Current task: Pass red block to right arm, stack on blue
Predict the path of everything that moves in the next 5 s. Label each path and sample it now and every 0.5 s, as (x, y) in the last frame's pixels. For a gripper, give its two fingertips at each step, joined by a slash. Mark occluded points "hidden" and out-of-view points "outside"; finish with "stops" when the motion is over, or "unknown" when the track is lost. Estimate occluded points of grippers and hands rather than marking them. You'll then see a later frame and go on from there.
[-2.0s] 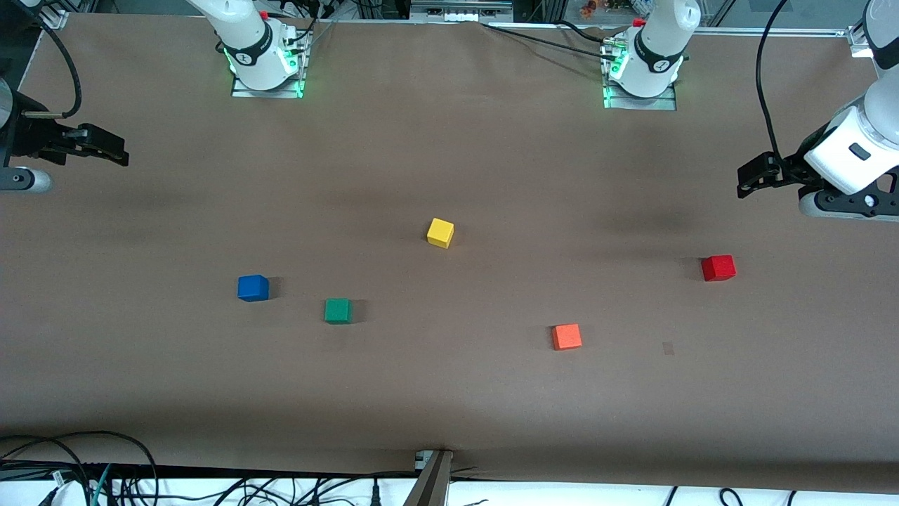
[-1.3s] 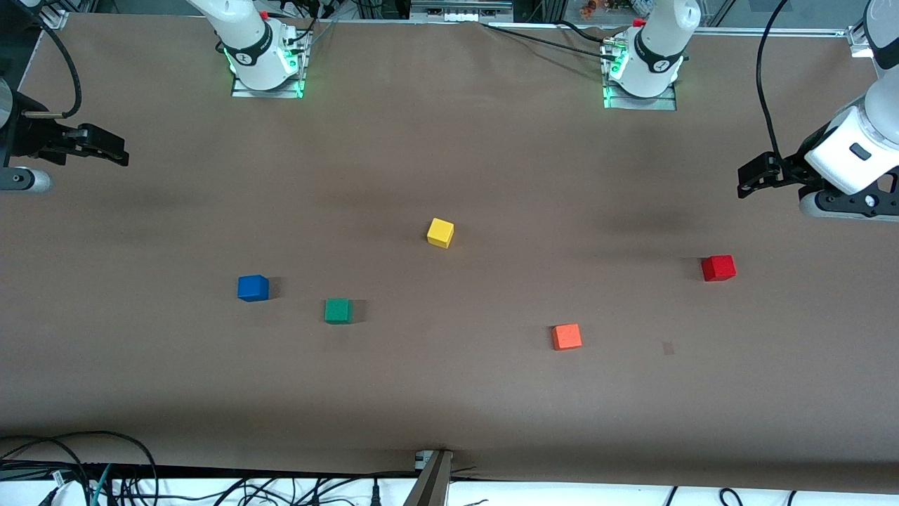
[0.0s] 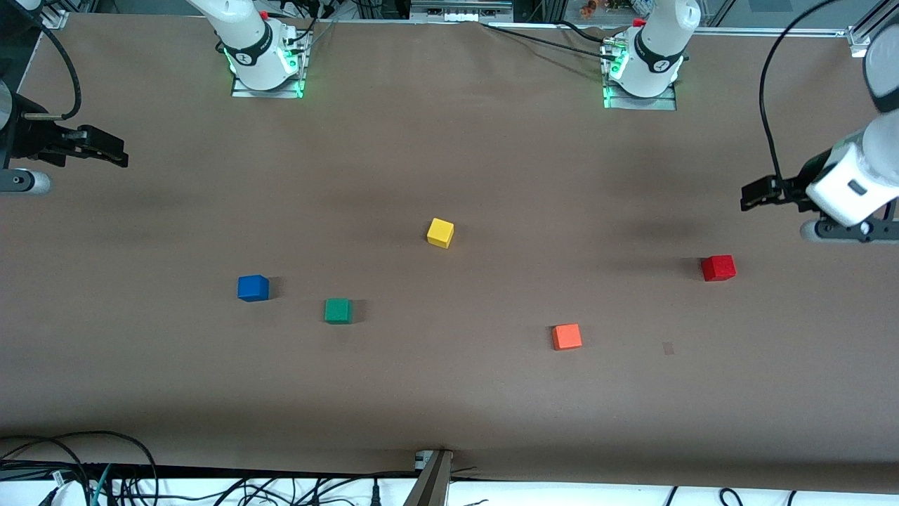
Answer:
red block: (718, 267) (718, 267) (718, 268) (718, 268) (717, 269) (707, 278) (697, 287) (677, 288) (632, 287) (590, 278) (526, 266)
robot's left gripper: (743, 204)/(796, 206) (735, 251)/(779, 250) (713, 267)/(752, 266) (700, 268)/(736, 269) (703, 272)/(724, 272) (708, 282)/(730, 286) (683, 288)/(705, 295) (660, 283)/(676, 297) (619, 277)/(630, 298) (579, 266)/(585, 292) (518, 255)/(522, 282)
robot's right gripper: (67, 161)/(124, 162) (67, 163)/(123, 164) (66, 163)/(123, 164) (66, 163)/(123, 164) (66, 163)/(123, 164) (71, 169)/(127, 170) (107, 190)/(158, 189) (206, 212)/(239, 208) (291, 230)/(306, 229) (373, 246)/(378, 249) (425, 250)/(426, 251)

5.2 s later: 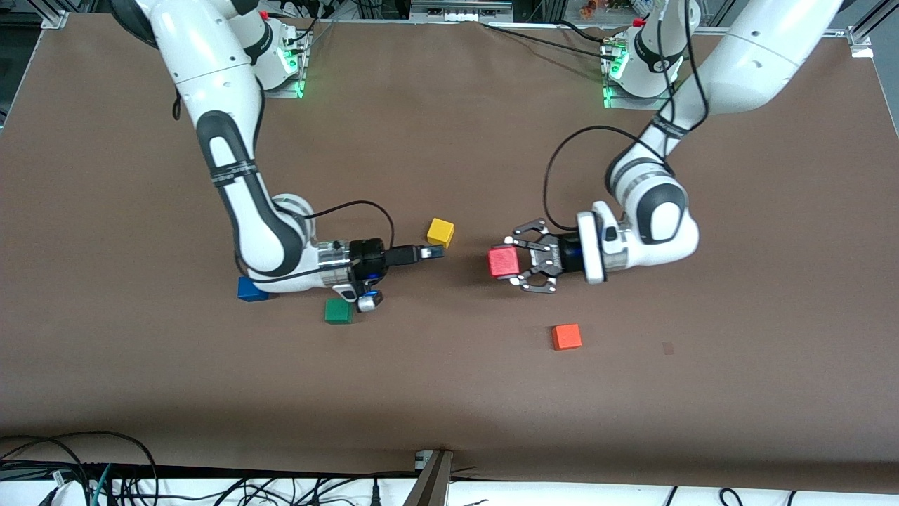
red block: (503, 261) (473, 252) (472, 253) (472, 256) (445, 273) (378, 291) (290, 299) (268, 294) (247, 290) (240, 286) (241, 283)
robot's left gripper: (493, 251)/(497, 278) (462, 242)/(466, 269) (461, 244)/(465, 270) (462, 242)/(467, 275) (472, 239)/(478, 285) (513, 246)/(519, 293) (548, 249)/(556, 293) (583, 261)/(599, 299) (607, 252)/(634, 285) (643, 240)/(683, 262) (700, 224)/(753, 232)
robot's right gripper: (443, 249)/(443, 250) (459, 248)/(461, 249) (471, 249)/(474, 249) (475, 252)/(478, 251) (451, 269)/(455, 267) (376, 293)/(387, 287) (279, 300)/(298, 293) (226, 296)/(248, 291) (228, 286)/(251, 283) stops

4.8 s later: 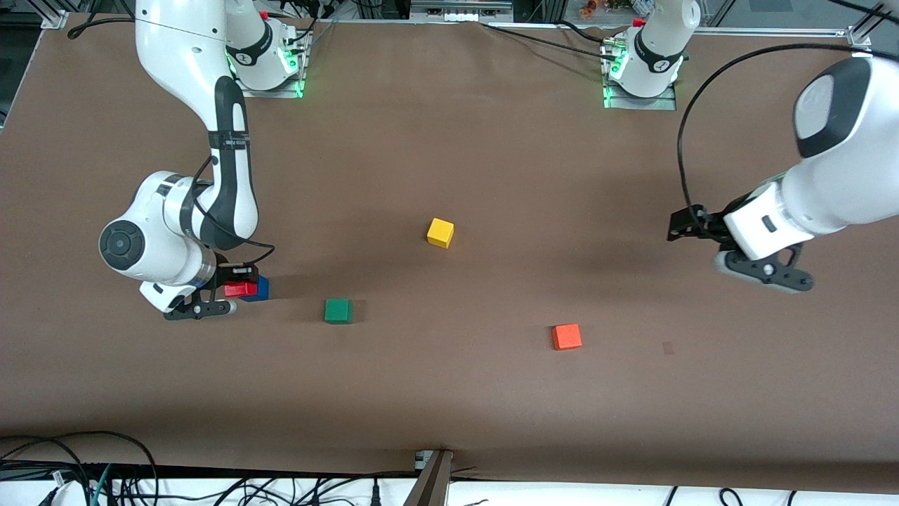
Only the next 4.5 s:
robot's left gripper: (673, 233)/(720, 248) (721, 213)/(776, 217) (736, 200)/(796, 198) (734, 187)/(789, 184) (724, 190)/(778, 189) (730, 196)/(785, 195) stops
robot's right gripper: (229, 282)/(252, 279) (231, 279)/(253, 277) (229, 280)/(252, 277) (218, 282)/(256, 278) (197, 286)/(239, 281) (169, 274)/(211, 269) (186, 269)/(225, 268) (126, 225)/(176, 220) (43, 151)/(103, 150) (48, 142)/(106, 140)

